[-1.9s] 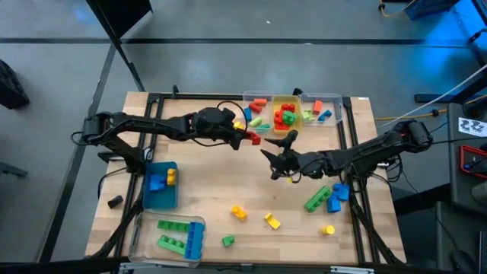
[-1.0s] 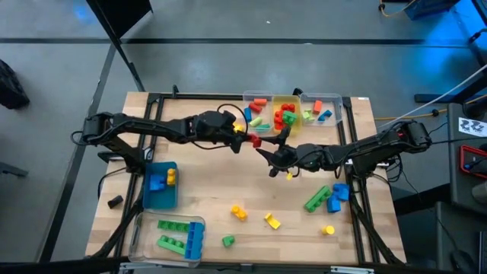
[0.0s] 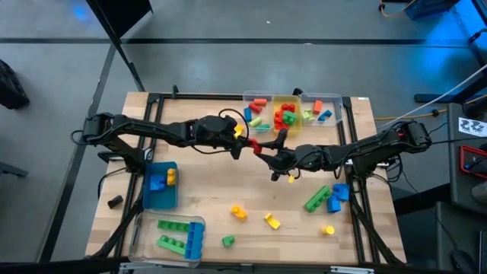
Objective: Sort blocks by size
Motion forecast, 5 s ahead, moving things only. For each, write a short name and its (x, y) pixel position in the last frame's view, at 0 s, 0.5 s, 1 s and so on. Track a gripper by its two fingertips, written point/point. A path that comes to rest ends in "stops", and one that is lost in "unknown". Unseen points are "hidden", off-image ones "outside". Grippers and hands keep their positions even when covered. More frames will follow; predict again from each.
red arch block: (256, 146) (267, 130) (278, 114) hidden hidden hidden hidden hidden hidden hidden hidden
robot's left gripper: (252, 141)/(252, 142) (251, 140)/(253, 144) (244, 126)/(248, 132) (242, 126)/(246, 132) (237, 130)/(240, 137) (234, 121)/(238, 129) (221, 115)/(226, 121) (204, 114)/(209, 120) (201, 118)/(205, 124) (201, 114)/(207, 119) (196, 119)/(203, 121)
robot's right gripper: (256, 153)/(257, 144) (257, 148)/(259, 141) (274, 121)/(277, 115) (304, 104)/(308, 99) (318, 105)/(321, 99) (313, 111)/(317, 103) (319, 108)/(324, 100) (313, 110)/(319, 102) stops

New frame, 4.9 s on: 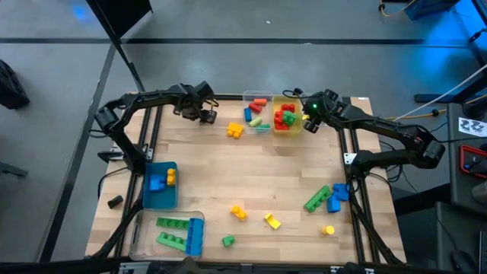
plain wooden block: hidden hidden hidden hidden (212, 116) (237, 105) (248, 105) (257, 110) (261, 113) (265, 115) (265, 114)
robot's left gripper: (196, 118)/(204, 120) (196, 119)/(204, 119) (199, 119)/(203, 119) (202, 121)/(203, 121) (207, 114)/(208, 114) (232, 103)/(233, 103) (242, 104)/(243, 104) (250, 108)/(251, 108) (254, 112)/(255, 112) (257, 113)/(258, 113) (257, 113)/(258, 114)
robot's right gripper: (311, 111)/(317, 103) (311, 111)/(317, 103) (311, 111)/(317, 103) (312, 112)/(317, 103) (312, 112)/(317, 104) (304, 112)/(309, 104) (280, 114)/(282, 104) (266, 118)/(268, 108) stops

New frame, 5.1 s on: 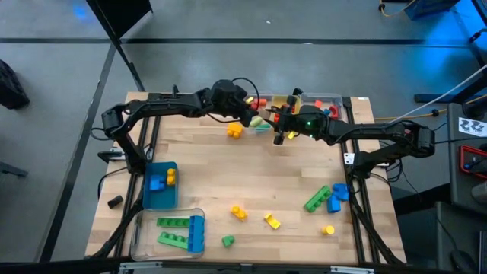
plain wooden block: (265, 114) (288, 101) hidden hidden hidden hidden (330, 111) stops
yellow studded brick: (239, 213) (239, 213) (239, 213) (239, 213) (239, 213) (239, 213) (239, 213) (239, 213) (240, 216) (225, 208) (210, 199)
robot's left gripper: (257, 113)/(258, 114) (251, 115)/(255, 120) (249, 117)/(252, 122) (249, 117)/(252, 123) (256, 138)/(255, 146) (248, 188)/(243, 196) (251, 195)/(248, 206) (245, 207)/(240, 216) (241, 210)/(235, 218) (239, 211)/(236, 216) (223, 201)/(220, 206)
robot's right gripper: (264, 116)/(267, 109) (286, 107)/(290, 101) (315, 102)/(319, 97) (318, 105)/(324, 98) (311, 105)/(316, 97) (291, 121)/(296, 112) (281, 151)/(285, 141) (278, 177)/(281, 166) (273, 188)/(276, 177) (269, 205)/(274, 196) (272, 218)/(276, 208)

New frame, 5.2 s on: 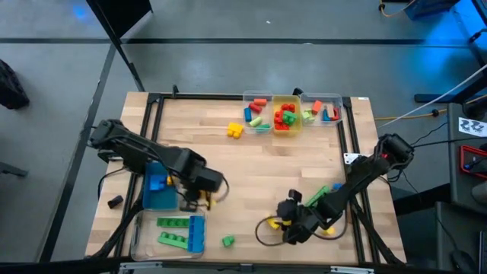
yellow studded brick: (204, 196) hidden hidden hidden hidden (165, 197) stops
yellow arch block: (274, 221) (272, 221) (272, 221) (272, 220) (272, 221) (271, 220) (271, 207) (271, 185) hidden hidden hidden
robot's left gripper: (199, 190)/(197, 196) (167, 180)/(170, 186) (154, 179)/(157, 185) (154, 179)/(159, 187) (160, 182)/(164, 191) (160, 182)/(164, 191) (177, 183)/(180, 192) (210, 189)/(208, 199) (224, 170)/(223, 180) (228, 152)/(228, 162) (230, 135)/(232, 145)
robot's right gripper: (275, 223)/(277, 212) (276, 232)/(276, 220) (276, 236)/(275, 224) (275, 240)/(273, 228) (278, 234)/(275, 223) (275, 232)/(273, 224) (264, 220)/(264, 218) (274, 181)/(274, 179) (308, 132)/(309, 130) (313, 112)/(314, 110) (317, 110)/(319, 107)

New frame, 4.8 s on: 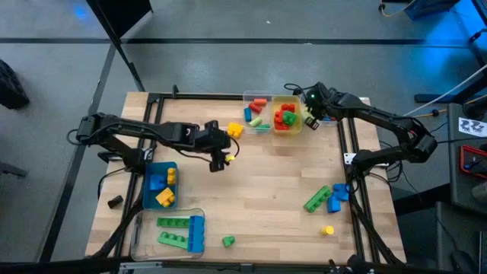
small green brick: (228, 241) (228, 241) (228, 241) (228, 241) (228, 241) (228, 241) hidden hidden hidden (210, 261) (214, 262)
robot's left gripper: (228, 142)/(230, 152) (232, 128)/(234, 137) (235, 142)/(236, 151) (237, 183)/(233, 193) (234, 222)/(227, 232) (234, 248)/(225, 256) (233, 238)/(226, 245) (234, 233)/(227, 241) (231, 237)/(228, 241) (231, 238)/(231, 238) (237, 240)/(237, 240)
robot's right gripper: (316, 110)/(318, 108) (317, 110)/(319, 107) (318, 108)/(320, 106) (315, 112)/(323, 104) (309, 125)/(317, 119) (299, 140)/(307, 133) (289, 156)/(295, 148) (279, 165)/(284, 156) stops

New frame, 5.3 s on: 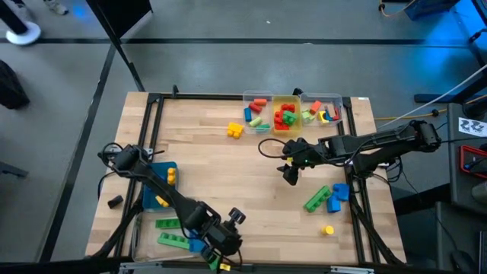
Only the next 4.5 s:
long blue brick: (197, 234) (197, 234) (197, 234) (194, 231) (192, 230) (192, 230) (192, 230) (192, 230) (192, 227) (192, 224)
robot's left gripper: (237, 239)/(235, 242) (229, 261)/(229, 261) outside outside outside outside outside outside (213, 267)/(213, 267) (228, 245)/(228, 245)

